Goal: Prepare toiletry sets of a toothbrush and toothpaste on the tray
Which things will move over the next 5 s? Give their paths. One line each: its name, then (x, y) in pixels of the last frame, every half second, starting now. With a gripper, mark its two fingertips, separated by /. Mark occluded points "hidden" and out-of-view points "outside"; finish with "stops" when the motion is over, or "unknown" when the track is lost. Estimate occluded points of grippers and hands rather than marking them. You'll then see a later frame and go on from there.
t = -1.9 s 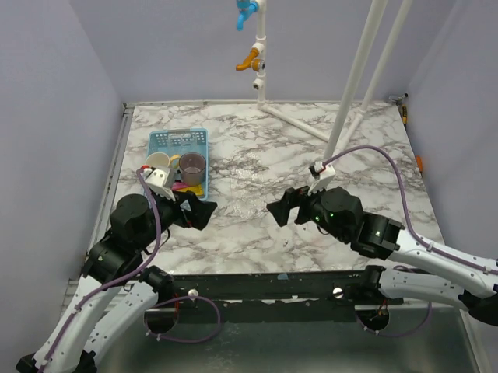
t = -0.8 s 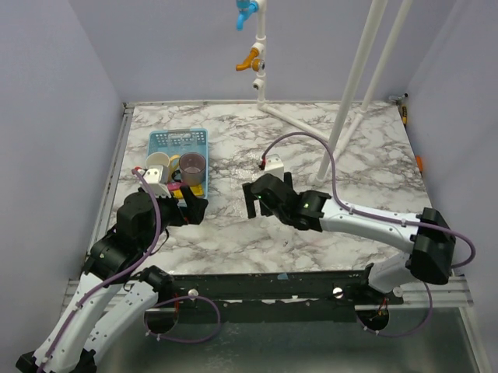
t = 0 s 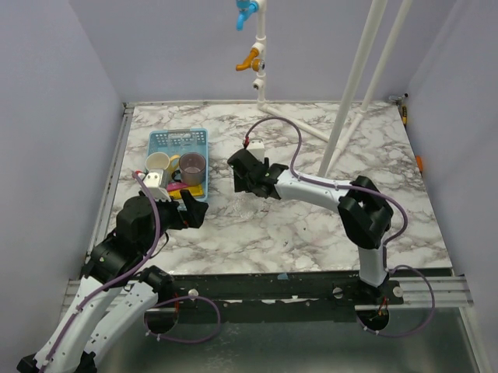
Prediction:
clear textured oval tray: (247, 183) (247, 183) (250, 188) (254, 195) (260, 204) (270, 224) (270, 225) (270, 226) (270, 226) (268, 227) (263, 233)
robot's right gripper: (239, 184)/(256, 183) (237, 179)/(252, 178) (241, 182)/(255, 182) (245, 187)/(258, 185) (256, 205)/(269, 201) (269, 227)/(283, 221) (260, 205)/(281, 201) (256, 191)/(279, 191) (255, 192)/(278, 194) (244, 195)/(267, 195) (232, 211)/(252, 204)

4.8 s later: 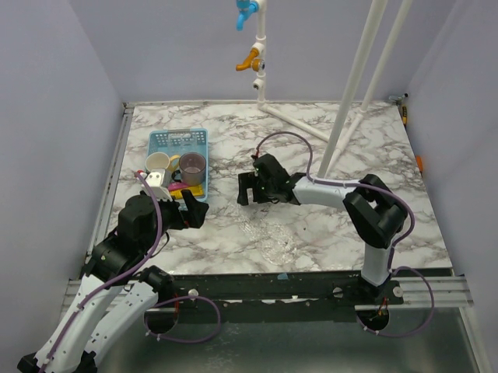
clear textured oval tray: (265, 228) (260, 239) (258, 245) (258, 246) (258, 246) (259, 245) (263, 241) (273, 235) (284, 232) stops
robot's left gripper: (180, 203)/(207, 204) (180, 203)/(207, 204) (180, 203)/(207, 204) (181, 203)/(207, 204) (181, 203)/(208, 205) (182, 203)/(208, 205) (182, 203)/(208, 205) (182, 203)/(208, 205) (200, 208)/(223, 214) (230, 220)/(251, 223) (232, 227)/(253, 224)
robot's right gripper: (238, 202)/(259, 199) (226, 228)/(243, 216) (238, 220)/(259, 209) (252, 245)/(277, 238) (252, 253)/(275, 251) (253, 252)/(276, 251) (260, 243)/(282, 244) (273, 227)/(295, 230) (289, 221)/(312, 224) (313, 207)/(336, 215) (319, 207)/(341, 217)

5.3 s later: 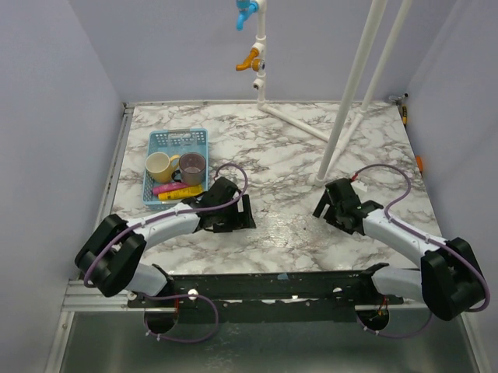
clear textured oval tray: (283, 232) (283, 232) (283, 232) (282, 233) (277, 235) (272, 239) stops
robot's left gripper: (234, 229)/(255, 226) (237, 225)/(258, 222) (239, 222)/(259, 220) (237, 224)/(257, 222) (233, 230)/(252, 228) (226, 237)/(246, 235) (230, 221)/(251, 221) (233, 220)/(254, 220) (234, 221)/(255, 220) (234, 223)/(254, 223) (233, 228)/(252, 228)
robot's right gripper: (318, 213)/(339, 224) (308, 210)/(328, 220) (303, 211)/(323, 221) (300, 211)/(319, 220) (294, 212)/(313, 219) (282, 214)/(300, 221) (293, 217)/(315, 225) (303, 223)/(326, 232) stops

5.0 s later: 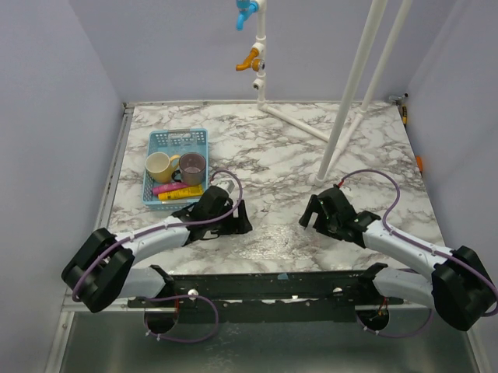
light blue plastic basket: (177, 168) (177, 168) (177, 168) (177, 168) (177, 168) (177, 168) (177, 168) (178, 168) (182, 167) (193, 167) (209, 168)
purple mug with black handle: (191, 168) (191, 168) (191, 168) (191, 168) (191, 168) (191, 168) (191, 168) (192, 168) (195, 168) (204, 171) (218, 174)
yellow mug: (160, 166) (160, 166) (160, 166) (160, 166) (160, 166) (160, 166) (160, 166) (161, 165) (165, 163) (177, 160) (195, 157)
robot's left gripper: (233, 228)/(252, 228) (229, 234)/(248, 233) (218, 212)/(241, 210) (190, 208)/(213, 196) (176, 216)/(192, 195) (173, 222)/(183, 198) (170, 209)/(177, 187) (173, 210)/(179, 193) (176, 207)/(179, 199) (176, 201)/(177, 199) (181, 196)/(182, 195)
robot's right gripper: (301, 221)/(323, 230) (300, 220)/(323, 229) (298, 202)/(321, 210) (282, 186)/(306, 190) (269, 181)/(292, 184) (270, 186)/(293, 188) (275, 192)/(298, 194) (275, 194)/(298, 196) (276, 197)/(299, 199) stops

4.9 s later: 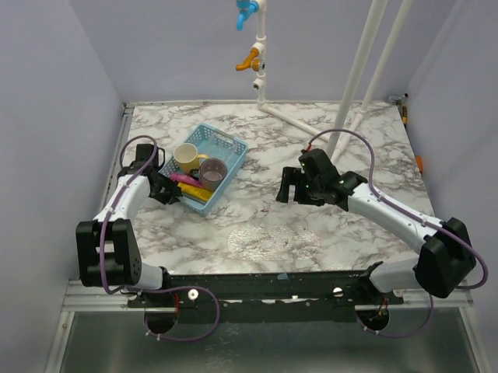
light blue plastic basket: (202, 168) (227, 170) (245, 172) (255, 173) (260, 174) stops
purple mug with black handle: (212, 173) (233, 177) (248, 180) (255, 182) stops
yellow mug: (188, 158) (216, 156) (238, 155) (251, 156) (259, 157) stops
robot's left gripper: (180, 198)/(181, 196) (193, 189)/(195, 187) (209, 186)/(211, 185) (218, 180)/(220, 179) (220, 176)/(222, 175) (215, 175)/(227, 173) (204, 163)/(222, 160) (196, 174)/(217, 171) (193, 182)/(217, 181) (197, 186)/(221, 183) (198, 185)/(221, 183)
robot's right gripper: (278, 199)/(301, 201) (282, 203)/(305, 203) (286, 207)/(309, 205) (288, 209)/(311, 208) (291, 210)/(315, 209) (292, 205)/(316, 205) (286, 193)/(309, 194) (275, 189)/(295, 190) (254, 189)/(272, 190) (258, 187)/(271, 191) (260, 189)/(270, 193)

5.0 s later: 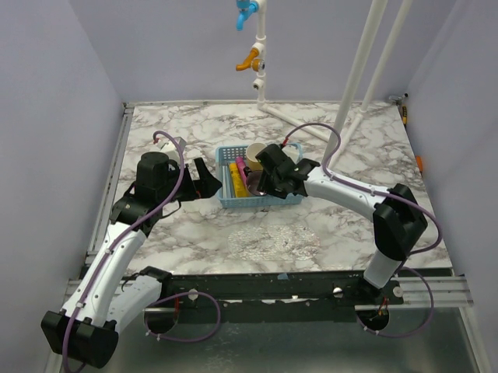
purple mug with black handle: (259, 183) (257, 183) (250, 183) (249, 180) (253, 180) (245, 197) (241, 224) (239, 235) stops
robot's left gripper: (198, 185)/(221, 183) (198, 185)/(221, 184) (198, 185)/(221, 183) (197, 185)/(220, 183) (189, 184)/(214, 181) (178, 182)/(204, 177) (158, 183)/(186, 175) stops
robot's right gripper: (260, 189)/(270, 193) (261, 191)/(268, 193) (263, 190)/(263, 190) (263, 183)/(263, 183) (267, 179)/(267, 179) (257, 190)/(257, 190) (249, 218)/(249, 218) (248, 224)/(248, 224) (252, 229)/(252, 229) stops

